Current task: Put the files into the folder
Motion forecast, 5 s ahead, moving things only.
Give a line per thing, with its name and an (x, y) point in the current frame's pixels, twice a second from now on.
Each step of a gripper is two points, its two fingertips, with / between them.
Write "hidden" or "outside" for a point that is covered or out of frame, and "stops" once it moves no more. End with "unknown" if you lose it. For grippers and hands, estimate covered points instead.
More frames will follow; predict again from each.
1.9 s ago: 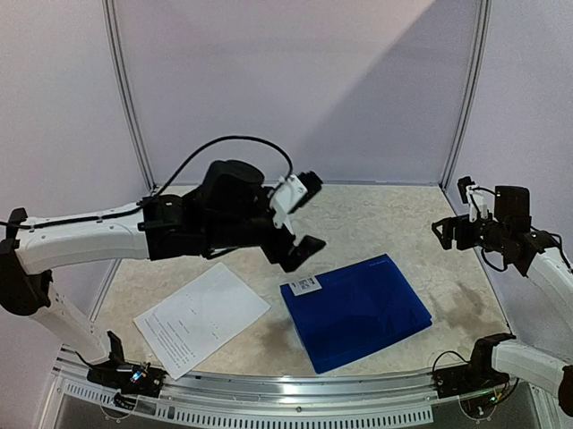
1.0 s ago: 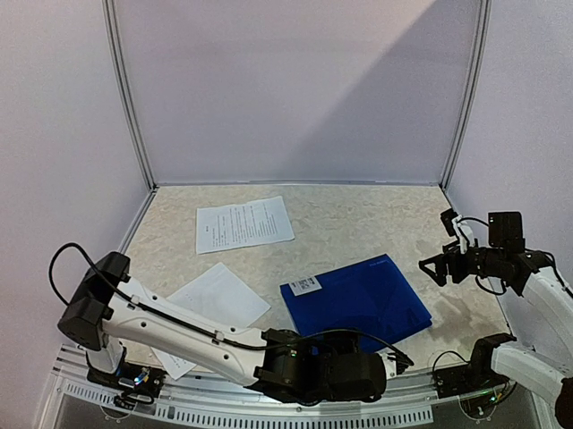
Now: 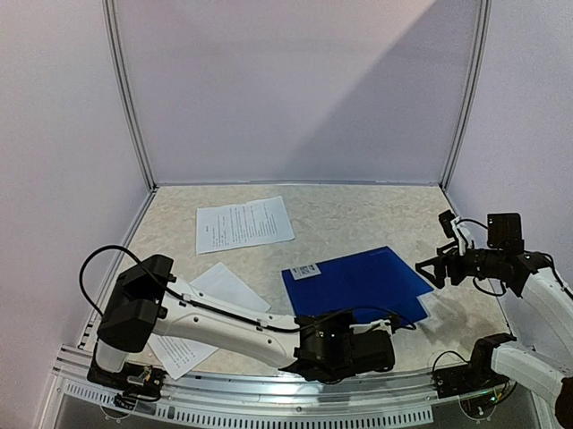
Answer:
blue folder: (356, 299) (367, 278) (368, 264) (362, 258) (332, 258) (324, 260) (329, 287) (328, 289) (335, 287) stops
robot's left gripper: (345, 314)/(345, 314) (332, 241)/(332, 241) (338, 225)/(339, 225) (329, 217)/(329, 217) (280, 217)/(280, 217) (265, 232)/(265, 232) (247, 272)/(247, 272) (242, 285)/(242, 285) (240, 257)/(256, 256) (308, 155)/(326, 156) (330, 236)/(340, 238)
robot's right gripper: (417, 267)/(437, 251) (422, 179)/(434, 181) (418, 146)/(418, 177) (415, 152)/(411, 188) (415, 153)/(411, 187) (367, 230)/(377, 236) (365, 269)/(375, 270) (370, 283)/(377, 280) (361, 274)/(366, 272) stops

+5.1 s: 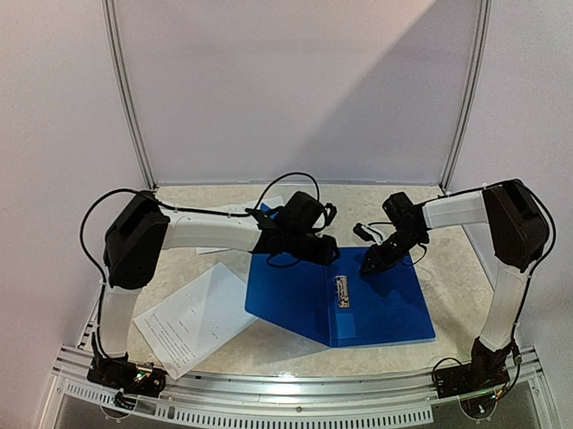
blue folder: (332, 289) (330, 288) (328, 288) (326, 286) (324, 284) (318, 291) (319, 298) stops
robot's left gripper: (329, 253)/(338, 255) (331, 280)/(338, 281) (336, 278)/(339, 277) (338, 274)/(338, 274) (336, 274)/(336, 274) (330, 276)/(330, 276) (328, 285)/(333, 283) (332, 272)/(334, 272) (326, 278)/(333, 277) (329, 281)/(331, 280) (331, 281)/(331, 281)
robot's right gripper: (362, 273)/(367, 271) (363, 273)/(368, 270) (363, 273)/(368, 270) (361, 270)/(366, 267) (366, 255)/(372, 249) (389, 296)/(396, 286) (374, 276)/(381, 267) (370, 274)/(377, 263) (361, 280)/(366, 262) (351, 307)/(352, 284) (342, 322)/(338, 303)

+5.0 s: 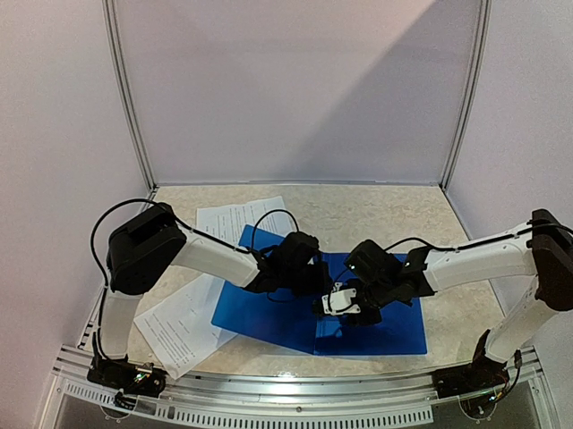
robot's left gripper: (331, 281)/(331, 281) (332, 281)/(332, 281) (332, 281)/(332, 281) (333, 281)/(333, 281) (333, 282)/(333, 282) (333, 282)/(333, 282) (333, 282)/(333, 282) (332, 283)/(332, 283) (332, 283)/(332, 283) (339, 243)/(349, 241) (321, 248)/(348, 259)
robot's right gripper: (342, 323)/(338, 304) (335, 313)/(333, 300) (331, 311)/(330, 303) (331, 310)/(331, 305) (331, 308)/(331, 308) (332, 309)/(332, 308) (335, 310)/(335, 310) (335, 306)/(335, 306) (338, 291)/(338, 288) (367, 235)/(375, 219) (389, 282)/(399, 265)

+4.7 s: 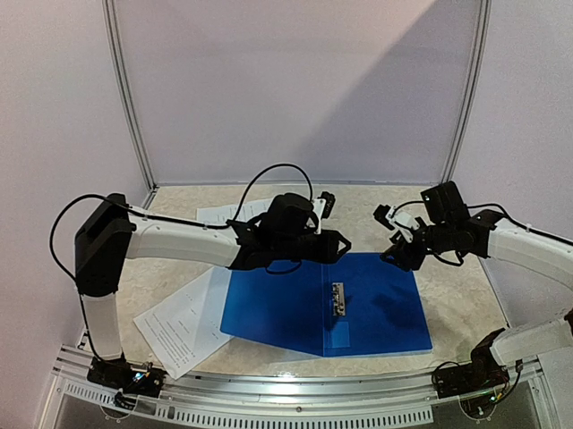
blue folder: (323, 298) (323, 298) (323, 298) (323, 298) (323, 298) (323, 298) (323, 298) (323, 298) (324, 294) (331, 283) (335, 274)
robot's left gripper: (338, 243)/(350, 245) (317, 259)/(343, 275) (318, 275)/(341, 297) (318, 280)/(339, 302) (313, 244)/(336, 261) (311, 227)/(337, 241) (242, 241)/(272, 245) (217, 283)/(238, 280) (244, 281)/(246, 281) (256, 264)/(256, 264) (267, 246)/(268, 245)
robot's right gripper: (382, 257)/(392, 240) (392, 298)/(400, 285) (394, 297)/(395, 296) (395, 303)/(396, 302) (394, 302)/(395, 301) (394, 302)/(395, 300) (393, 302)/(394, 300) (393, 302)/(395, 300) (394, 298)/(395, 296) (386, 275)/(387, 274) (382, 251)/(384, 247)

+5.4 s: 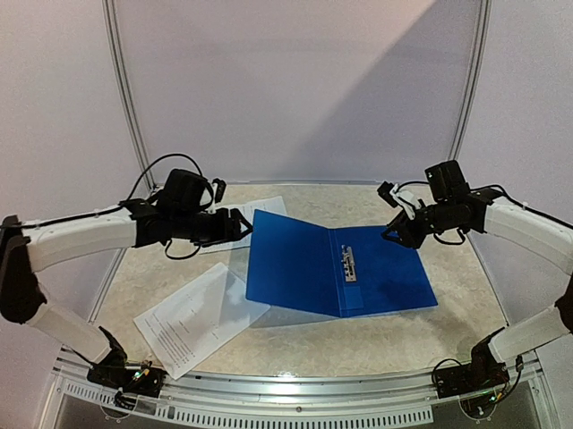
sparsely printed white sheet: (201, 318) (201, 318) (201, 318) (201, 318) (200, 317) (198, 313) (192, 309) stops
robot's left gripper: (229, 234)/(251, 229) (164, 279)/(191, 270) (163, 282)/(185, 270) (167, 281)/(188, 269) (173, 286)/(192, 274) (180, 285)/(199, 275) (170, 277)/(191, 266) (148, 299)/(172, 284) (142, 318)/(165, 301) (139, 335)/(164, 319) (138, 336)/(163, 316)
robot's right gripper: (383, 236)/(389, 228) (330, 297)/(330, 278) (247, 334)/(242, 313) (236, 349)/(229, 330) (224, 347)/(216, 330) (216, 336)/(208, 321) (215, 335)/(208, 321) (222, 341)/(216, 323) (180, 293)/(181, 277) (189, 311)/(188, 300) (188, 301)/(187, 291)

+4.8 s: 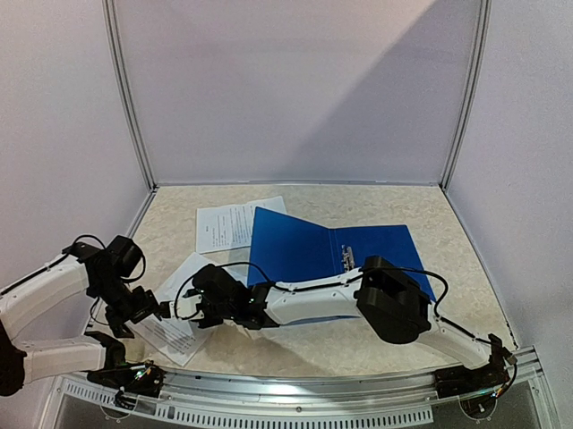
sparsely printed white sheet: (189, 307) (195, 302) (195, 302) (196, 301) (199, 293) (199, 270) (182, 249) (175, 209) (208, 196) (226, 193) (237, 204)
robot's left gripper: (135, 337)/(162, 320) (150, 330)/(172, 308) (149, 328)/(170, 304) (149, 354)/(171, 333) (176, 337)/(184, 315) (177, 310)/(178, 307) (153, 259)/(153, 259) (160, 207)/(160, 207) (180, 207)/(180, 207) (182, 201)/(182, 201) (193, 209)/(193, 209)
robot's right gripper: (188, 306)/(187, 295) (202, 293)/(202, 279) (150, 273)/(151, 248) (208, 212)/(214, 186) (259, 222)/(266, 199) (265, 238)/(272, 216) (270, 248)/(274, 226) (275, 266)/(275, 241) (267, 250)/(268, 213) (251, 205)/(256, 165) (266, 210)/(269, 170)

